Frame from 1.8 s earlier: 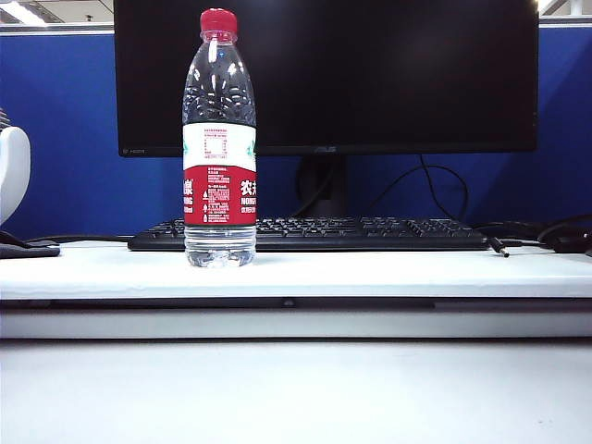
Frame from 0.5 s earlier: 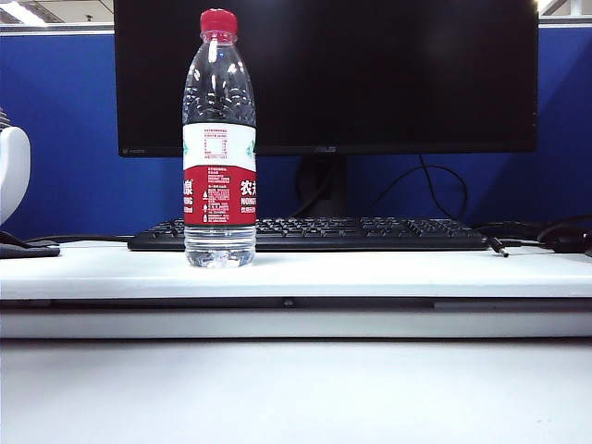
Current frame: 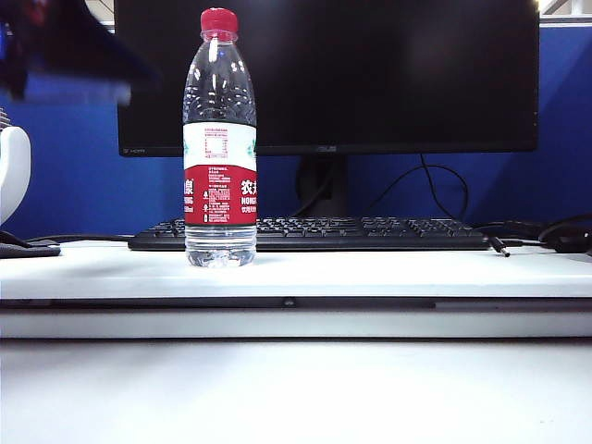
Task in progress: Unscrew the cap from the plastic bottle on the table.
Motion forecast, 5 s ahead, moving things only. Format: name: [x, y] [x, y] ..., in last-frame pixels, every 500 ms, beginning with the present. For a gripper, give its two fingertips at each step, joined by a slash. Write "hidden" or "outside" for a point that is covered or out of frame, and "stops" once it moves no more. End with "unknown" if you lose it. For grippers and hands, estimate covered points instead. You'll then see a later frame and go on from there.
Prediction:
clear plastic bottle with red and white label: [219, 151] [219, 151] [219, 151] [221, 150] [223, 149] [227, 148] [231, 147] [246, 144] stops
red bottle cap: [218, 20] [218, 20] [218, 19] [220, 19] [222, 17] [225, 14] [230, 11] [244, 6] [245, 10] stops
robot's left gripper: [128, 80]/[155, 64] [161, 137]/[198, 128] [191, 162]/[226, 145] [218, 169]/[246, 151] [227, 153]/[251, 135] [235, 151]/[252, 137] [238, 150]/[255, 135] [257, 147]/[273, 131] [252, 150]/[273, 135] stops
robot's right gripper: outside outside outside outside outside outside outside/[259, 23] outside/[249, 14] outside/[258, 24] outside/[258, 23] outside/[250, 17]

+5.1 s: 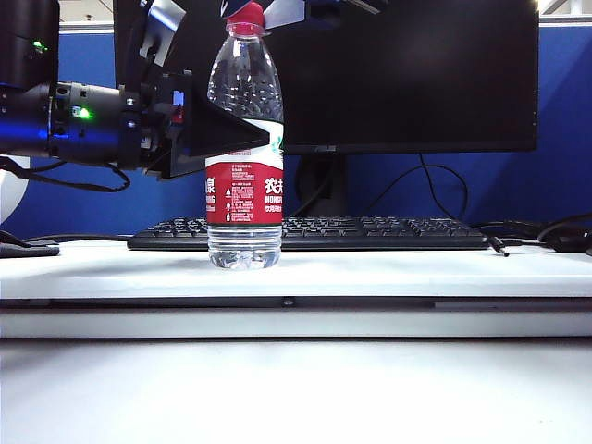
red bottle cap: [245, 13] [235, 12] [233, 10] [224, 9] [220, 8] [221, 8] [231, 7] [235, 9] stops
robot's left gripper: [252, 150]/[273, 135] [251, 150]/[272, 135] [253, 149]/[273, 133] [256, 150]/[276, 135] [256, 151]/[276, 136] [256, 153]/[276, 139] [257, 158]/[277, 147] [255, 162]/[276, 152] stops
robot's right gripper: outside/[247, 15] outside/[232, 12] outside/[223, 6] [243, 7]/[253, 20] outside/[304, 17] outside outside outside/[260, 3] outside outside/[249, 9] outside/[245, 10]

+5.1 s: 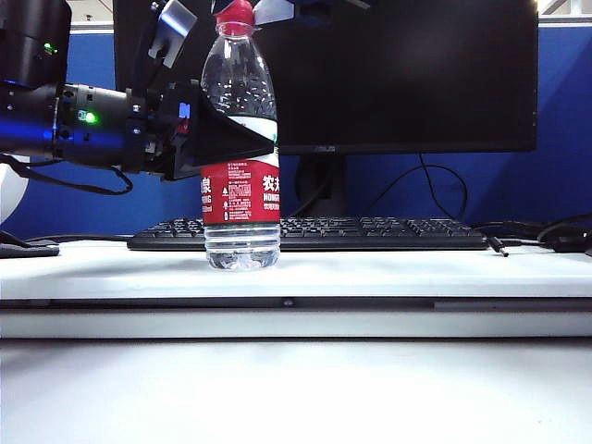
red bottle cap: [235, 12] [245, 10] [251, 4] [235, 7] stops
robot's right gripper: outside/[241, 13] outside/[253, 17] outside/[253, 9] outside/[263, 35] outside outside outside outside outside/[240, 4] outside/[233, 8] [211, 0]/[239, 18]

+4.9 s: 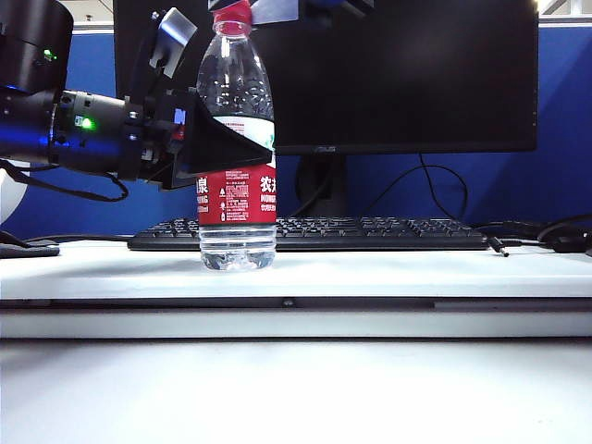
red bottle cap: [232, 10] [236, 7] [239, 3] [242, 1] [241, 1] [237, 2] stops
robot's right gripper: outside/[238, 17] outside/[239, 11] outside/[237, 4] outside outside/[242, 0] outside/[261, 42] outside outside outside outside outside

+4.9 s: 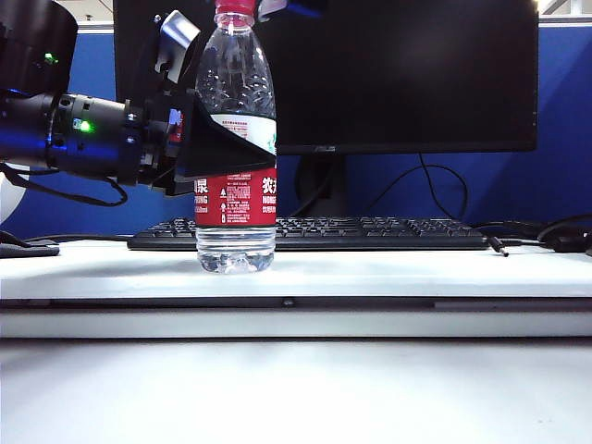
robot's right gripper: outside outside outside outside/[241, 4] outside/[240, 3] outside outside [225, 5]/[256, 32] outside/[258, 12] outside outside

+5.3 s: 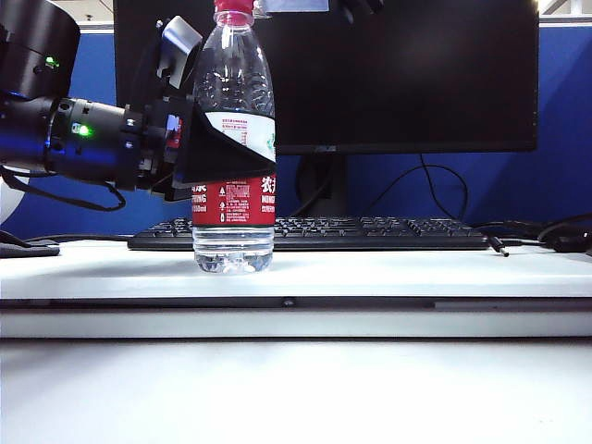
red bottle cap: [234, 1] [232, 1] [231, 0] [230, 0] [230, 0] [230, 0] hidden [429, 314] hidden hidden hidden
robot's left gripper: [258, 184]/[276, 173] [258, 185]/[276, 173] [259, 185]/[276, 173] [258, 185]/[276, 174] [258, 185]/[276, 174] [258, 185]/[276, 174] [258, 186]/[276, 175] [257, 186]/[276, 175] [246, 187]/[270, 181] stops
robot's right gripper: outside outside outside outside outside outside outside outside outside outside [363, 50]/[365, 51]

